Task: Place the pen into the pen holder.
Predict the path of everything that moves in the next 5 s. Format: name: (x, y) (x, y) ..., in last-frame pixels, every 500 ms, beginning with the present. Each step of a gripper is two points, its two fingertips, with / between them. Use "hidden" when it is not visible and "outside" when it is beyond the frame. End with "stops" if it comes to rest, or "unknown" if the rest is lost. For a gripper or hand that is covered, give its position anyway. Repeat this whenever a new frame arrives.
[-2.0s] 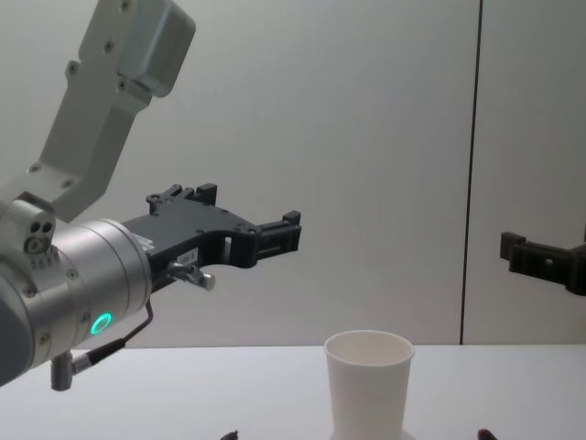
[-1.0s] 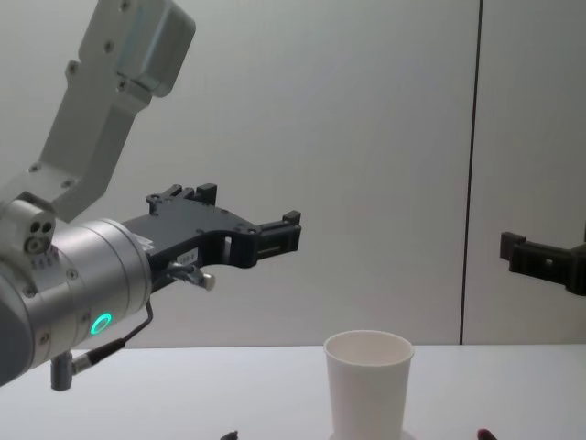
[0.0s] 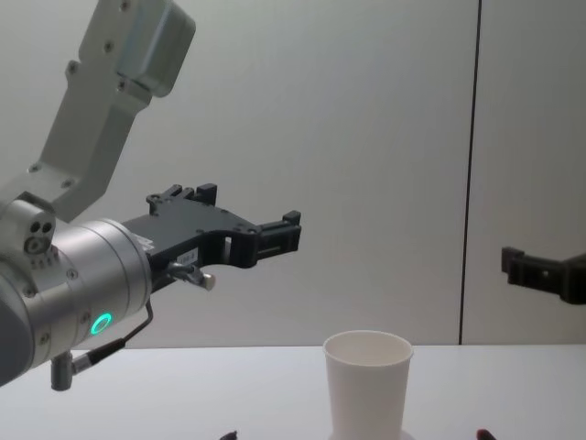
black marker with red ends: (486, 435) (486, 435) (486, 435) hidden (486, 435) (486, 435) (486, 435) (486, 435) (490, 437) (496, 411) (504, 368)
right gripper: (509, 258)/(584, 244) (503, 314)/(584, 298) (497, 379)/(580, 364) (485, 417)/(567, 403) (477, 438)/(558, 432) outside outside outside outside outside outside

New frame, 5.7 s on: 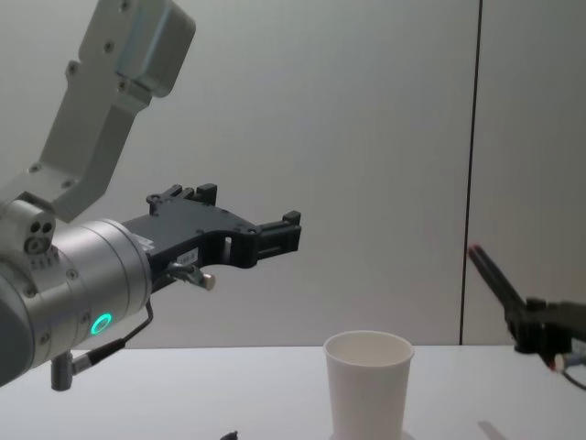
black marker with red ends: (515, 308) (490, 243) (426, 201) (383, 218) (374, 236) (365, 255) (356, 273) (367, 309) (378, 345) (381, 360) (379, 362)
right gripper: (513, 315)/(534, 306) (491, 254)/(512, 244) (429, 217)/(450, 206) (385, 236)/(405, 225) (376, 253)/(395, 243) (367, 270)/(385, 260) (358, 287)/(375, 278) (347, 289)/(381, 274) (335, 292)/(388, 269) (349, 273)/(413, 252) (380, 240)/(450, 226)

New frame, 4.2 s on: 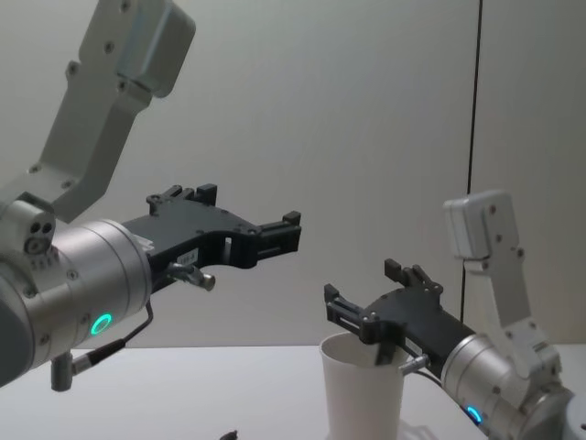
left gripper: (209, 191)/(293, 218) (209, 191)/(293, 218) (209, 191)/(293, 218) (209, 191)/(293, 218) (209, 191)/(293, 218) (209, 191)/(293, 218) (207, 192)/(292, 220) (175, 219)/(258, 243) (164, 278)/(244, 298) (159, 344)/(236, 360) (165, 394)/(238, 410)
right gripper: (331, 292)/(391, 268) (361, 260)/(428, 241) (392, 227)/(465, 215) (444, 202)/(524, 193) (504, 225)/(584, 216) (545, 253)/(584, 244) (563, 265)/(584, 256) (568, 269)/(584, 260) stops

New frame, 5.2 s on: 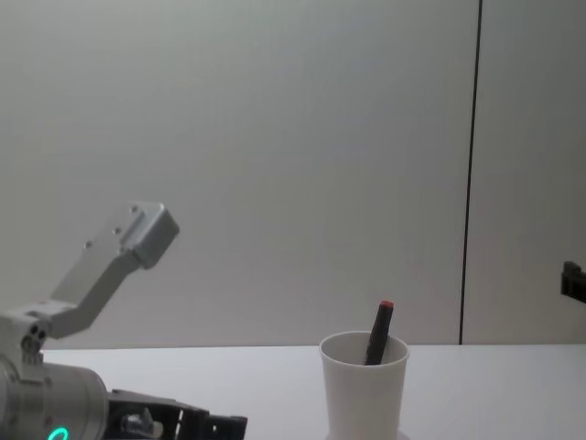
black and clear click pen: hidden (229, 436) (229, 436) (229, 436) (231, 437) (238, 437) (228, 435) (193, 398) (185, 326) (189, 255) (200, 188)
left gripper: (170, 410)/(242, 428) (173, 436)/(244, 438) outside outside outside outside outside (165, 410)/(182, 412) (158, 337)/(176, 342) (159, 268)/(177, 274) (168, 204)/(186, 211)

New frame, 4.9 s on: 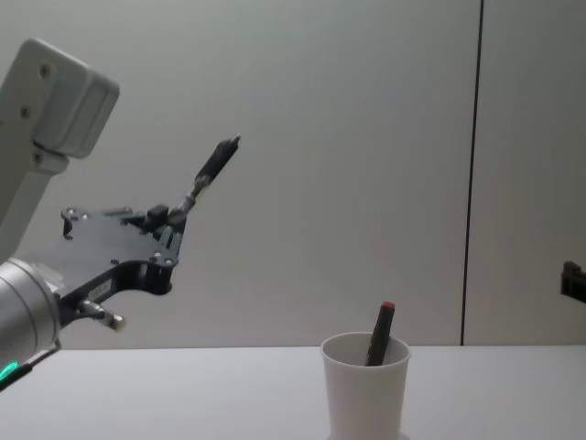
black and clear click pen: (191, 198) (233, 148) (265, 134) (275, 129) (279, 127) stops
left gripper: (160, 214)/(179, 220) (199, 164)/(217, 174) (228, 148)/(247, 163) (237, 145)/(257, 159) stops
right gripper: (570, 270)/(584, 261) (570, 270)/(584, 261) (569, 270)/(584, 261) (540, 258)/(584, 250) (494, 243)/(570, 236) (439, 231)/(506, 225) (389, 202)/(444, 203) (371, 127)/(404, 154) (375, 71)/(394, 115) (337, 67)/(360, 114) (306, 63)/(331, 111)

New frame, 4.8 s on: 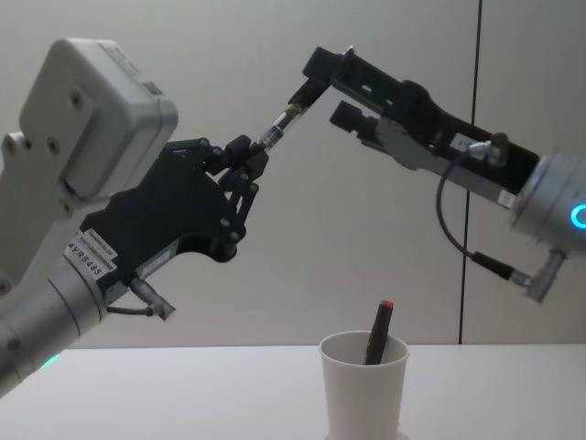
black and clear click pen: (279, 127) (279, 127) (279, 127) (279, 127) (284, 124) (290, 119) (295, 115) (309, 120) (340, 140) (379, 173) (397, 238)
left gripper: (241, 143)/(261, 159) (241, 143)/(261, 159) (241, 143)/(261, 159) (241, 143)/(261, 159) (241, 141)/(264, 160) (233, 132)/(275, 168) (219, 119)/(290, 182) (213, 114)/(296, 187) stops
right gripper: (314, 64)/(340, 114) (293, 62)/(318, 107) (276, 62)/(299, 100) (280, 70)/(294, 93) (287, 71)/(294, 86) (291, 68)/(298, 81) (294, 65)/(302, 78) (306, 73)/(313, 81) (331, 98)/(344, 99) (366, 139)/(383, 136) (381, 207)/(399, 202)

